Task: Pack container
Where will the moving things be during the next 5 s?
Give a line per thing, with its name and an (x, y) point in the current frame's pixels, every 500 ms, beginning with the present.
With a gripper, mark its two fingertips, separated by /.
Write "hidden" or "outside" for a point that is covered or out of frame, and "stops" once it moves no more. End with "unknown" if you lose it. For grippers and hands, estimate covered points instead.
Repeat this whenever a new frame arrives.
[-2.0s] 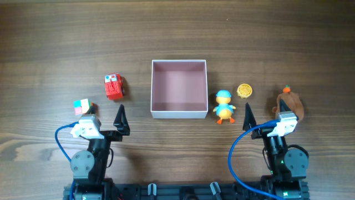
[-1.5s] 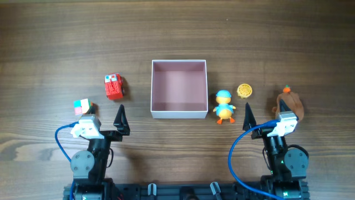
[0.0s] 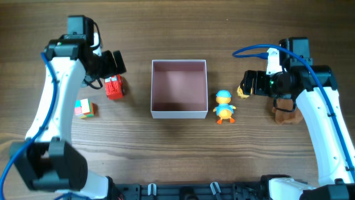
red toy truck: (114, 86) (114, 86) (114, 86) (113, 86) (113, 87) (120, 86) (137, 83) (154, 81) (163, 82) (164, 85) (161, 83)
robot's left gripper: (96, 78)/(123, 69) (103, 93)/(128, 85) (104, 89)/(126, 82) (102, 90)/(124, 84) (107, 89)/(120, 86) (110, 89)/(120, 87) (162, 64)/(173, 66) (159, 75)/(169, 77) (156, 77)/(174, 80) (173, 78)/(179, 80) (178, 83)/(178, 84)

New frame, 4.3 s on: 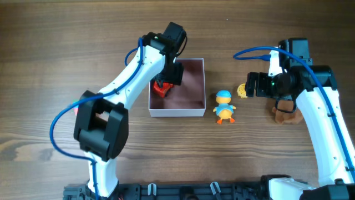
red toy truck: (165, 85) (162, 85) (159, 81) stops
multicolored puzzle cube: (84, 108) (84, 108) (84, 108) (84, 108) (84, 108) (84, 108) (84, 108) (87, 107) (90, 105) (131, 68) hidden
robot's left gripper: (160, 77)/(178, 81) (181, 87)/(181, 87) (167, 75)/(168, 75) (167, 75)/(172, 77) (85, 74)/(119, 68) (70, 111)/(95, 97) (76, 111)/(101, 101) (83, 111)/(100, 105) (87, 112)/(96, 108) (119, 62)/(131, 62) (174, 71)/(186, 73)

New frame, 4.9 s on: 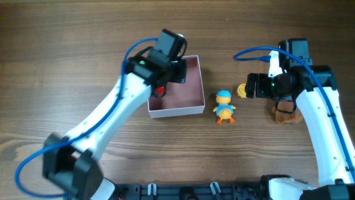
robot's left gripper: (173, 68)/(185, 70) (177, 74)/(188, 76) (168, 73)/(194, 76) (185, 74)/(189, 75) (191, 70)/(191, 70) (197, 80)/(197, 80) (193, 70)/(193, 70) (184, 72)/(184, 72) (179, 67)/(182, 67) (180, 66)/(182, 67) (106, 66)/(137, 64)
robot's right gripper: (247, 89)/(276, 91) (247, 89)/(276, 91) (247, 89)/(276, 91) (247, 89)/(276, 91) (247, 89)/(276, 91) (247, 89)/(276, 92) (247, 89)/(276, 92) (247, 89)/(276, 92) (247, 89)/(276, 92) (247, 89)/(276, 92) (248, 79)/(277, 81)

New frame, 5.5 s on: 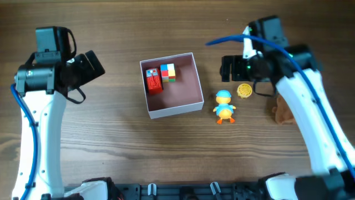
yellow duck toy with blue cap: (224, 107) (224, 107) (224, 107) (225, 107) (226, 103) (220, 84) (188, 63) (185, 76) (183, 82) (184, 84) (184, 86)
robot's right gripper: (222, 72)/(251, 72) (217, 95)/(243, 96) (216, 104)/(241, 105) (223, 107)/(233, 108) (228, 108)/(228, 108) (220, 71)/(221, 71) (188, 60)/(189, 60) (185, 74)/(186, 74) (176, 75)/(190, 74) (178, 79)/(191, 77) (250, 46)/(281, 56)

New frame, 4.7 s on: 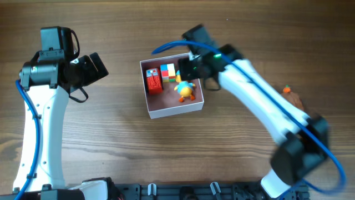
brown plush animal: (289, 106) (289, 106) (289, 106) (288, 107) (283, 103) (263, 77) (184, 89) (168, 96) stops
robot's right gripper: (183, 68)/(205, 64) (282, 62)/(311, 75) (282, 88)/(309, 97) (273, 101)/(295, 108) (283, 105)/(285, 106) (256, 55)/(259, 55) (169, 84)/(170, 80) (164, 100)/(165, 94) (161, 106)/(165, 91) (159, 104)/(163, 88) (151, 93)/(156, 73)

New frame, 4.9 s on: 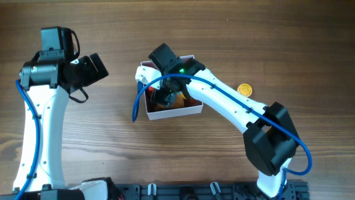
brown plush animal: (168, 99) (169, 98) (169, 98) (169, 98) (166, 99) (162, 99) (162, 98) (165, 96) (165, 98) (161, 102) (158, 104)
white box with pink interior: (171, 87) (171, 87) (171, 87) (171, 87) (171, 87) (170, 88) (170, 87) (170, 86) (169, 87) (167, 91) (166, 93)
robot's right gripper: (154, 100)/(158, 80) (182, 67)/(183, 66) (178, 91)/(178, 91) (178, 99)/(178, 98) (164, 103)/(165, 102) (151, 105)/(154, 102) (151, 106)/(155, 103) (162, 100)/(168, 95) (160, 106)/(163, 95) (147, 113)/(149, 100) (151, 119)/(152, 103)

